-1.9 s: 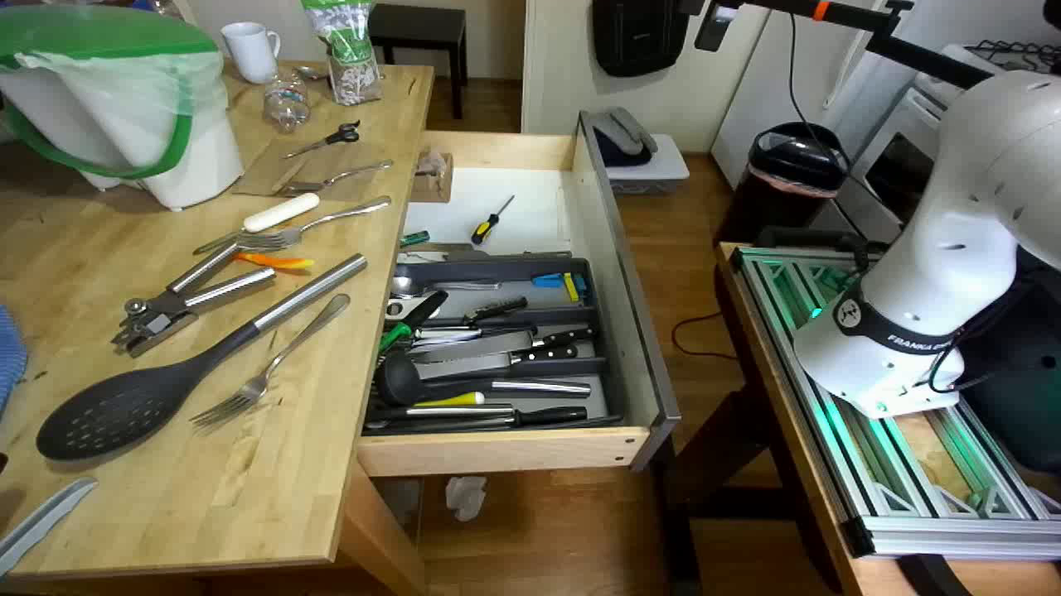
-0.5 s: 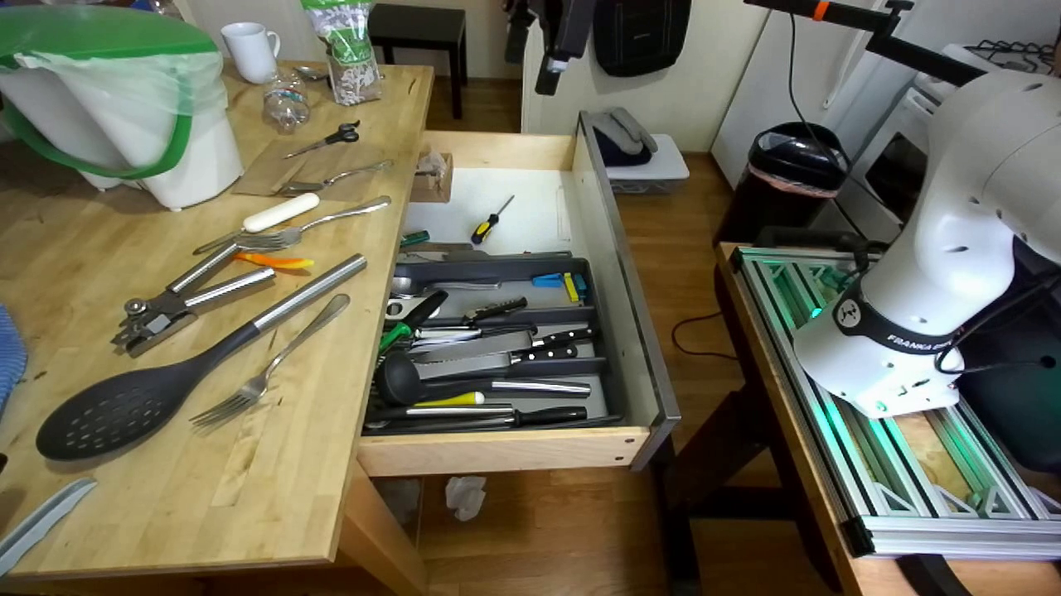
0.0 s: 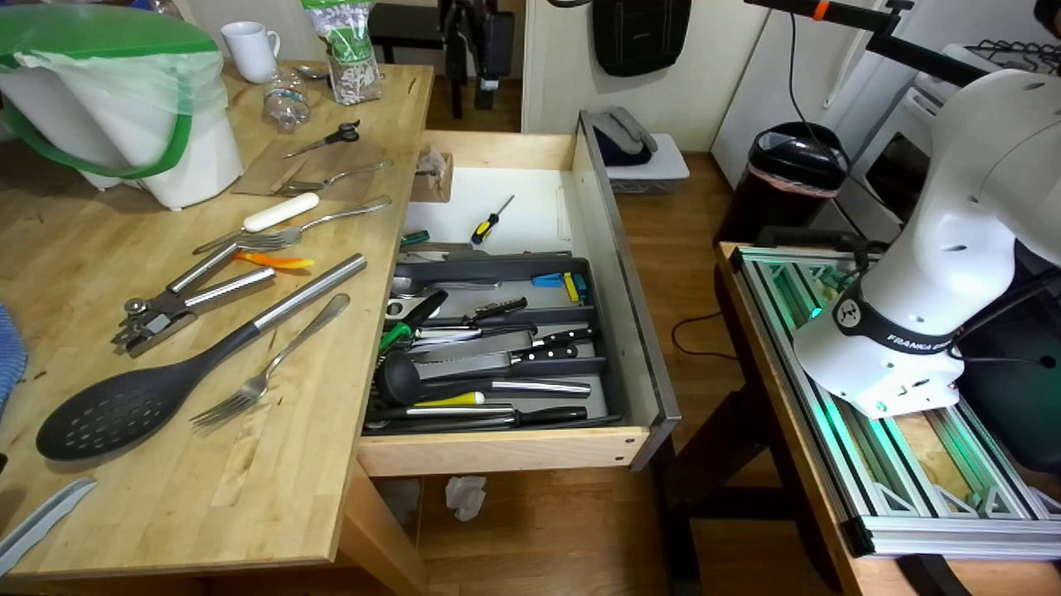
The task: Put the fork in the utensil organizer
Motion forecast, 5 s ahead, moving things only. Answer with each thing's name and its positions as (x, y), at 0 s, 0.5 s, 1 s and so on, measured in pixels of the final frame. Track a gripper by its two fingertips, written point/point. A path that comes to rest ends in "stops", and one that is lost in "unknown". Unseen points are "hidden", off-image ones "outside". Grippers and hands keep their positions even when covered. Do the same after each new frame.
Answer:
silver fork: (312, 223) (312, 223) (312, 223) (312, 223) (312, 223) (312, 223) (312, 223) (312, 223) (312, 223) (312, 223) (300, 156)
gripper: (454, 79)/(483, 108) (448, 75)/(476, 104) (402, 106)/(425, 141) (369, 132)/(390, 164) (336, 148)/(361, 180) (325, 174)/(351, 204) (325, 185)/(350, 211) (323, 200)/(337, 215) (315, 211)/(326, 222) (320, 220)/(326, 226) (311, 152)/(313, 156)

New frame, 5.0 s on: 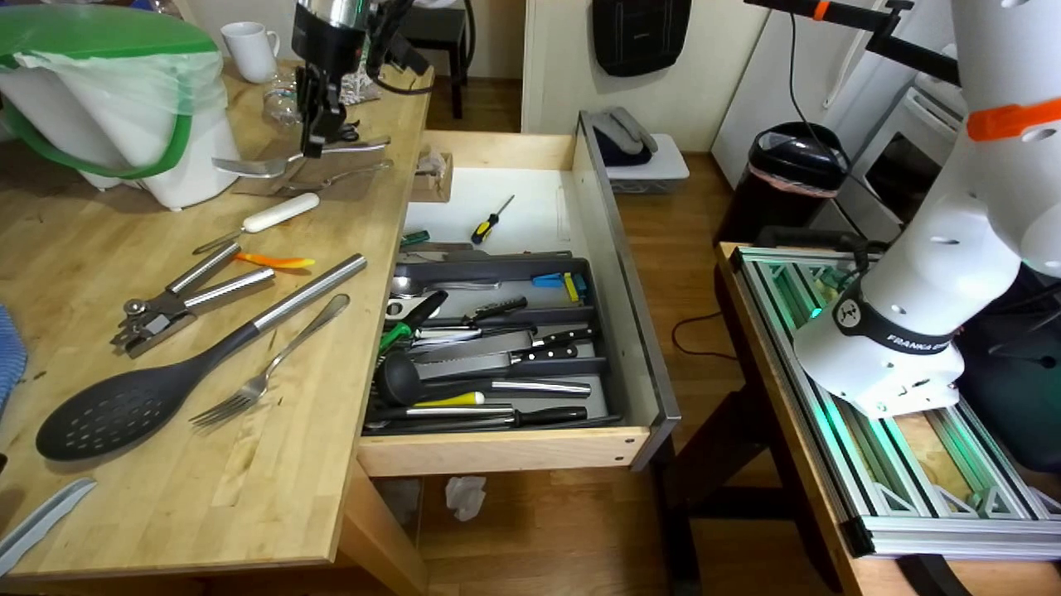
silver fork: (300, 156) (380, 93) (409, 101) (428, 142) (479, 204) (487, 218) (491, 232) (469, 244) (456, 252) (452, 258) (450, 268)
gripper: (311, 152)/(313, 156) (386, 91)/(386, 94) (413, 99)/(414, 101) (432, 139)/(433, 141) (484, 202)/(484, 206) (490, 207)/(491, 211) (496, 230)/(496, 234) (479, 244)/(479, 248) (453, 250)/(452, 254) (455, 257)/(455, 261) (454, 274)/(454, 278)

